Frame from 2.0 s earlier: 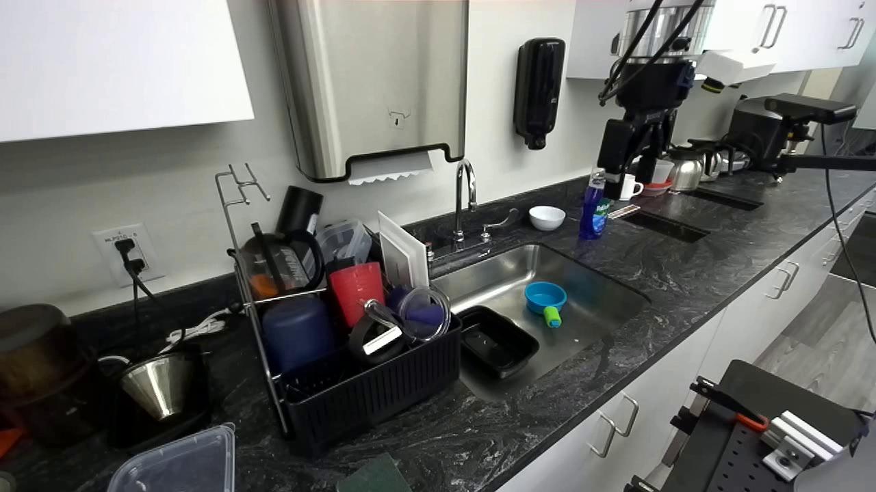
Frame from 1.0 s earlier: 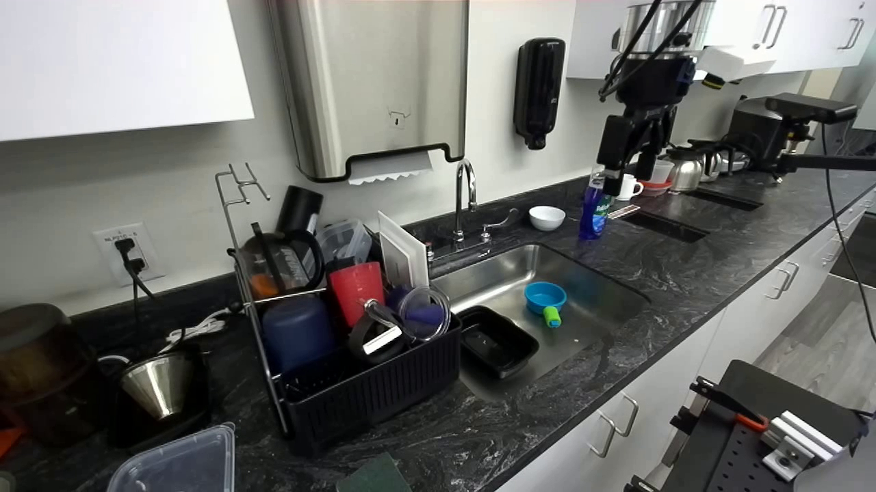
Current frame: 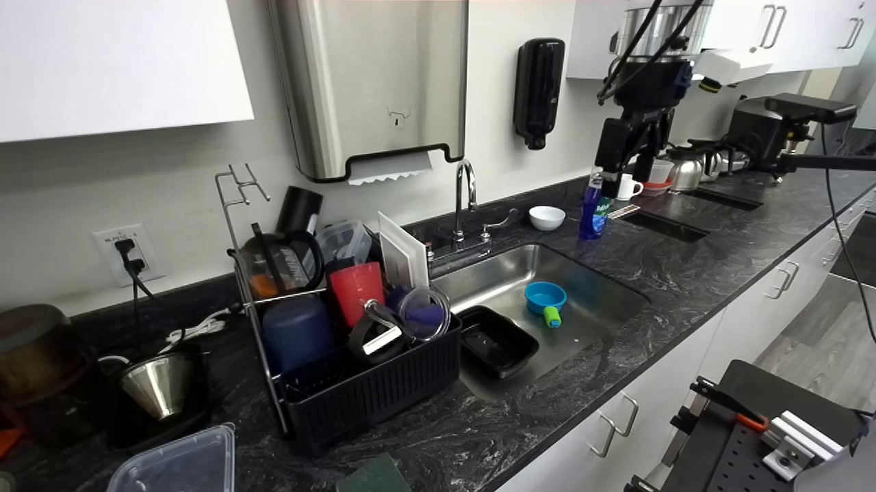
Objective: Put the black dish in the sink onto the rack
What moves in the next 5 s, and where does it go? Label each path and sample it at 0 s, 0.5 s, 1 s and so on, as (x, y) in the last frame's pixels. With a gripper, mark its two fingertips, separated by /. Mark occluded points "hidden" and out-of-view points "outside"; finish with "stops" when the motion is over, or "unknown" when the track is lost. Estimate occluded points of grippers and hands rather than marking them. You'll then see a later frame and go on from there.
gripper: (636, 180)/(609, 195) (588, 203)/(560, 219) (576, 216)/(548, 232) (563, 239)/(535, 255) (558, 256)/(530, 271) (545, 264)/(517, 279) (535, 263)/(506, 277) (537, 268)/(508, 282) (536, 289)/(510, 305) (529, 298)/(505, 313) (528, 306)/(505, 322)

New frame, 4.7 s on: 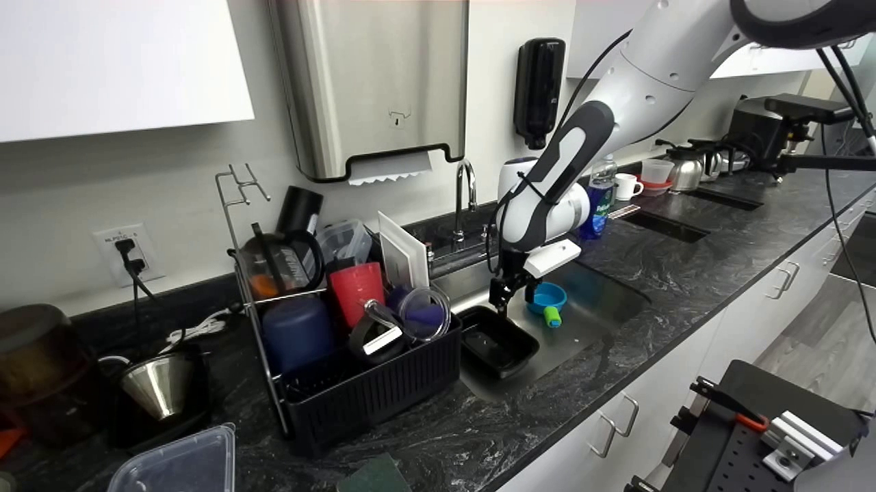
gripper: (528, 301)/(504, 317) (530, 309)/(507, 325) (519, 304)/(498, 319) (517, 307)/(497, 321) (517, 314)/(498, 328) (513, 311)/(493, 324) (511, 310)/(491, 323) (502, 321)/(491, 329) (495, 320)/(493, 322) (496, 310)/(494, 311) (504, 306)/(502, 307)

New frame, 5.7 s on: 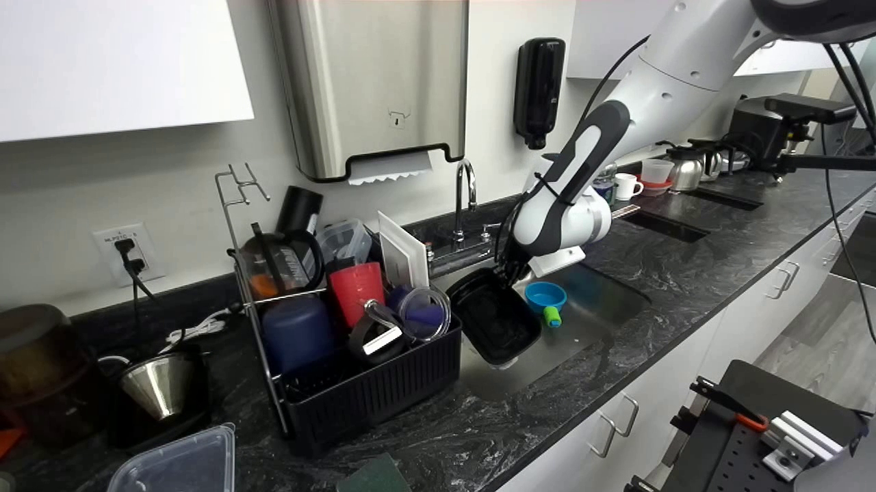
black rectangular dish: (491, 317) (481, 310) (487, 299) (495, 296) (501, 301) (497, 299) (499, 302) (505, 301) (503, 292) (497, 282) (490, 271)
gripper: (505, 292)/(503, 293) (494, 286)/(492, 287) (491, 274)/(490, 275) (507, 274)/(506, 275) (509, 284)/(508, 284) (501, 280)/(501, 280) (495, 281)/(495, 281) (499, 284)/(500, 284) (496, 273)/(496, 273) (490, 267)/(490, 267) (480, 255)/(481, 254)

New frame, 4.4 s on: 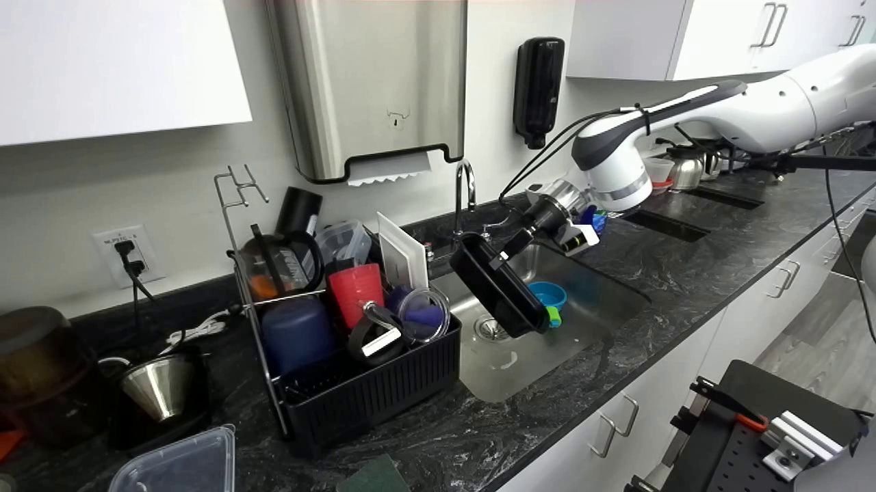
black rectangular dish: (498, 284) (491, 273) (487, 265) (487, 255) (480, 242) (473, 236) (463, 230) (443, 226) (423, 223) (400, 221) (362, 215)
gripper: (491, 269)/(492, 268) (482, 257)/(483, 257) (478, 248)/(479, 248) (476, 237)/(477, 237) (467, 221)/(469, 221) (458, 211)/(459, 210) (445, 207)/(447, 207) (423, 200)/(425, 200) (404, 197)/(406, 197) (385, 194)/(387, 195) (358, 182)/(358, 183)

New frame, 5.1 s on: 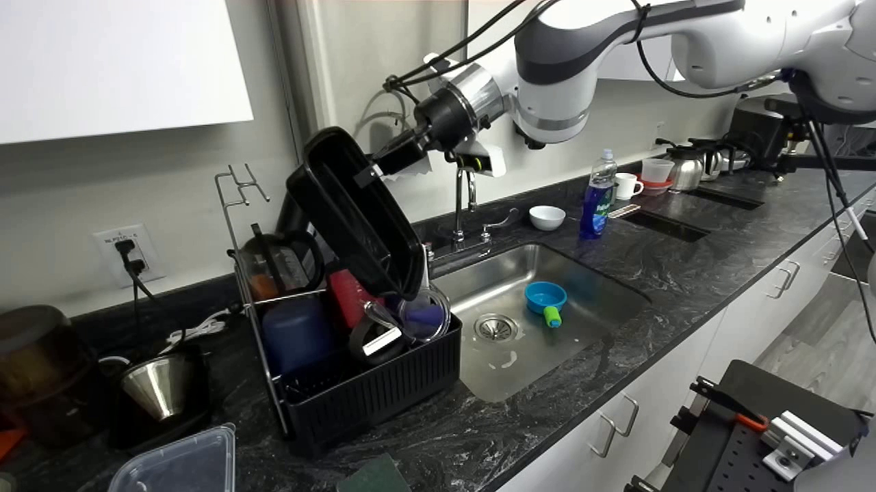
black rectangular dish: (357, 215) (346, 206) (344, 200) (342, 192) (336, 182) (338, 156) (342, 159) (340, 180) (334, 194) (328, 201) (323, 202)
gripper: (356, 182)/(357, 183) (352, 175)/(352, 176) (356, 168)/(356, 169) (358, 159)/(357, 159) (356, 148)/(355, 149) (361, 117)/(360, 118) (366, 124)/(364, 125) (365, 153)/(363, 154) (360, 170)/(358, 171) (360, 183)/(358, 184) (367, 202)/(351, 210)

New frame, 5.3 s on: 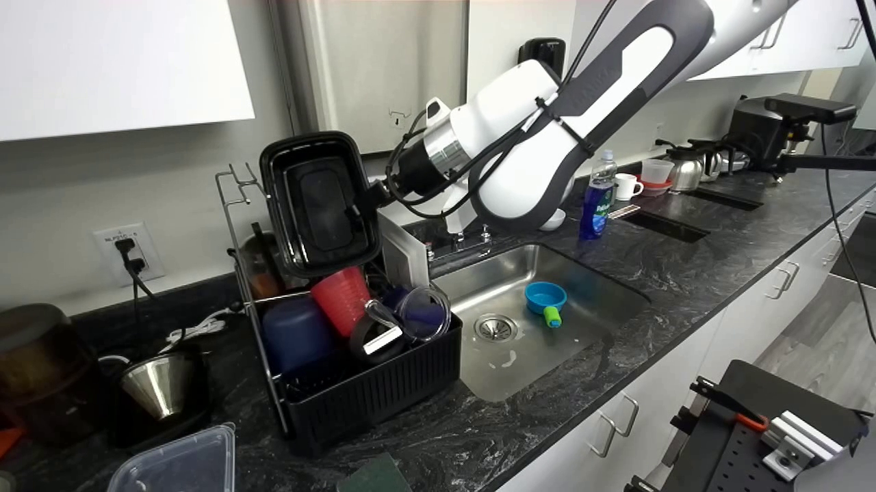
gripper: (375, 202)/(350, 215) (386, 212)/(360, 232) (397, 212)/(372, 235) (415, 209)/(391, 231) (426, 206)/(402, 226) (437, 201)/(412, 219) (466, 198)/(441, 213) (504, 208)/(478, 219) (535, 220)/(509, 230) (564, 232)/(536, 244) (573, 240)/(546, 253)

